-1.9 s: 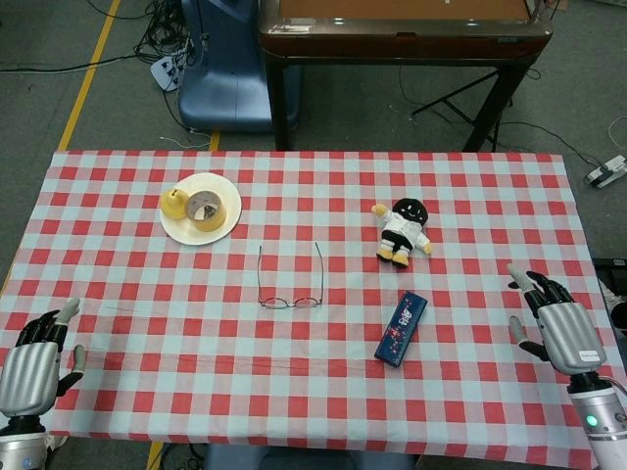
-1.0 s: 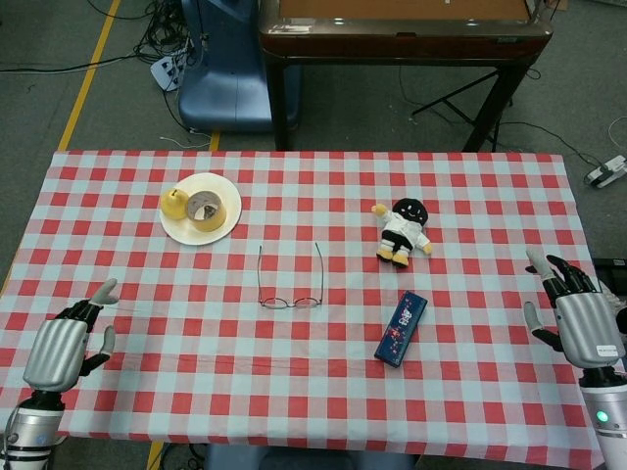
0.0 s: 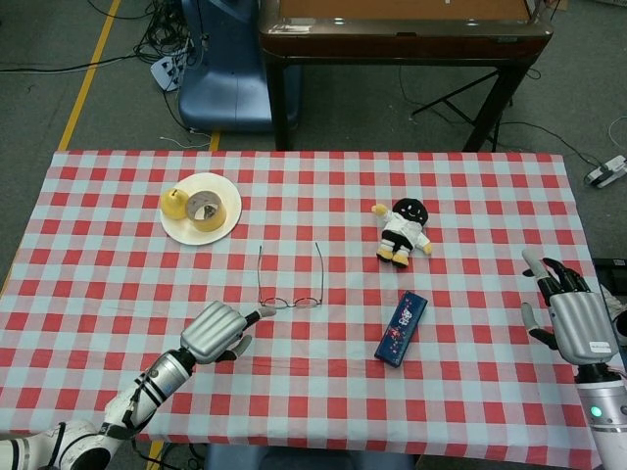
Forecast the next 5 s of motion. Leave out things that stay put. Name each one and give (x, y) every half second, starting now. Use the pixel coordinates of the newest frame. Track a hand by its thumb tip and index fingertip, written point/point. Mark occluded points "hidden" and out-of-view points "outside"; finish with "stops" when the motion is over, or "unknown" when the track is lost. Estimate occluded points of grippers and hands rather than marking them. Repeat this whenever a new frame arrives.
thin-framed eyeglasses: (291, 283) (291, 283) (291, 283) (288, 279) (277, 267) (277, 266) (277, 266) (276, 267) (263, 279) (250, 289) (246, 291)
left robot hand: (249, 337)/(274, 311) (268, 341)/(292, 314) (281, 342)/(302, 316) (270, 331)/(289, 304) (247, 313)/(262, 285) (241, 302)/(257, 272) (256, 306)/(271, 276) (261, 310)/(277, 283) (252, 318)/(267, 291) (237, 315)/(252, 287) (213, 308)/(226, 278)

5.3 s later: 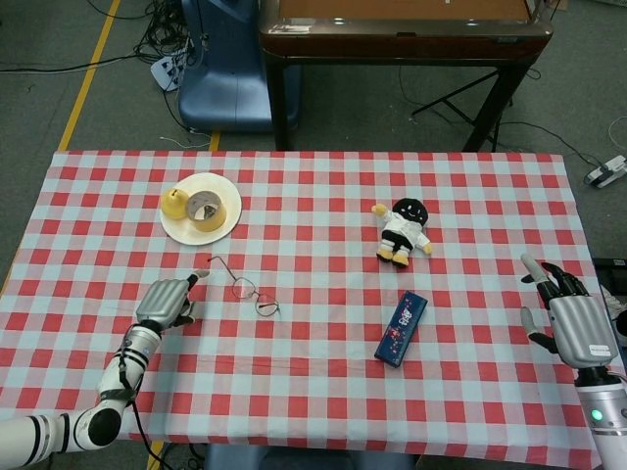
thin-framed eyeglasses: (247, 290) (245, 291) (249, 294) (254, 298) stops
left robot hand: (195, 304)/(208, 273) (201, 284)/(212, 255) (219, 292)/(234, 262) (238, 309)/(256, 279) (249, 327)/(268, 299) (238, 311)/(255, 283) (229, 312)/(246, 285) (235, 310)/(251, 286) (234, 312)/(250, 286) (228, 313)/(246, 283) (232, 332)/(260, 298)

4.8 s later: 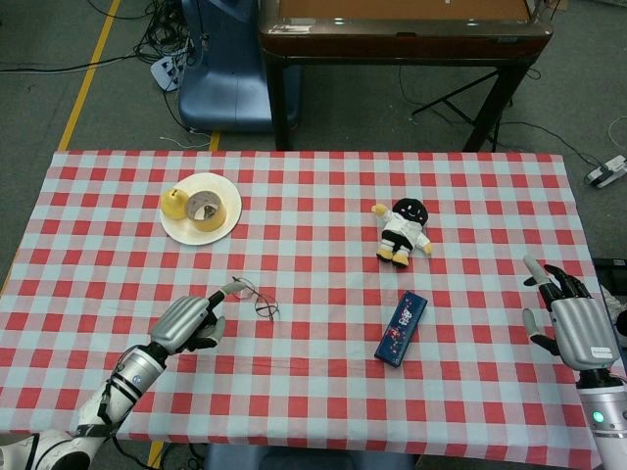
left robot hand: (222, 318)/(245, 285) (246, 347)/(278, 314) (264, 347)/(292, 320) (259, 333)/(281, 305) (252, 321)/(270, 296) (247, 317)/(264, 292) (237, 309)/(253, 284) (231, 314)/(246, 288) (216, 301)/(231, 272) (160, 290)/(165, 252) (114, 305)/(108, 259)

